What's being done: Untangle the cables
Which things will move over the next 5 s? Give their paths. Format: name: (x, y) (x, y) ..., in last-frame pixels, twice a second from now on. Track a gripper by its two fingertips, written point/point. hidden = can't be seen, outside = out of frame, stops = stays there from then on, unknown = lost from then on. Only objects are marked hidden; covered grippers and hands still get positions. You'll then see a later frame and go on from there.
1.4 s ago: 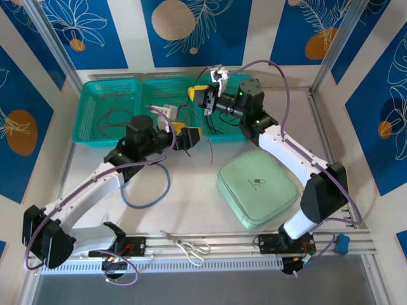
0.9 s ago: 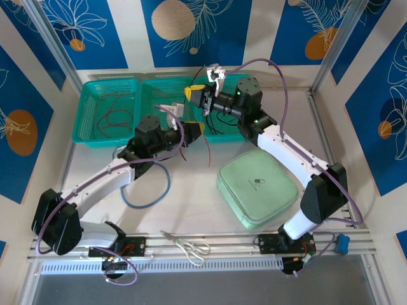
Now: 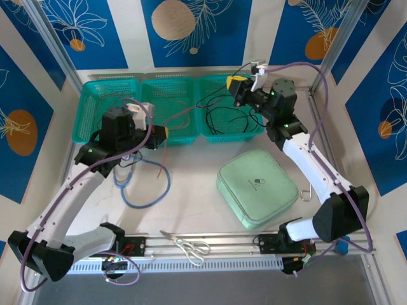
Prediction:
red cable: (180, 125) (169, 119) (156, 111) (134, 111) (128, 87) (124, 76) (124, 75) (122, 77) (117, 85) (107, 96) (102, 104)
black cable: (215, 95) (232, 93) (256, 89) (282, 94) (266, 85) (237, 80) (229, 104) (225, 116) stops
robot's left gripper: (166, 131)/(166, 131) (145, 123)/(145, 123) (119, 118)/(120, 118) (112, 116)/(112, 115) (106, 85)/(106, 84) (104, 75)/(104, 75) (103, 73)/(103, 73) (103, 74)/(103, 74) (100, 81)/(100, 81) (86, 87)/(86, 87) (93, 98)/(93, 98)
robot's right gripper: (230, 78)/(230, 78) (258, 78)/(258, 78) (284, 77)/(284, 77) (297, 78)/(297, 78) (278, 55)/(278, 55) (243, 52)/(243, 52) (227, 87)/(227, 87) (224, 121)/(228, 121) (223, 105)/(236, 106) (225, 91)/(239, 91) (226, 93)/(240, 94)

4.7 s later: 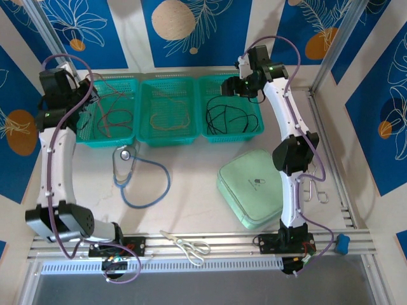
red cable: (103, 100) (102, 107) (107, 108) stops
robot's left gripper: (90, 88)/(90, 88) (90, 95)/(90, 95) (96, 95)/(96, 95) (108, 112)/(108, 112) (113, 122)/(118, 119) (96, 113)/(115, 102) (110, 121)/(132, 117) (121, 138)/(143, 139) (120, 150)/(142, 151) (122, 149)/(143, 151) (118, 142)/(140, 142)
robot's right gripper: (225, 93)/(239, 94) (226, 90)/(241, 91) (227, 94)/(241, 95) (228, 95)/(243, 95) (230, 96)/(245, 97) (231, 96)/(246, 97) (241, 116)/(260, 116) (254, 138)/(275, 138) (263, 132)/(285, 132) (258, 143)/(280, 141) (256, 139)/(277, 136)

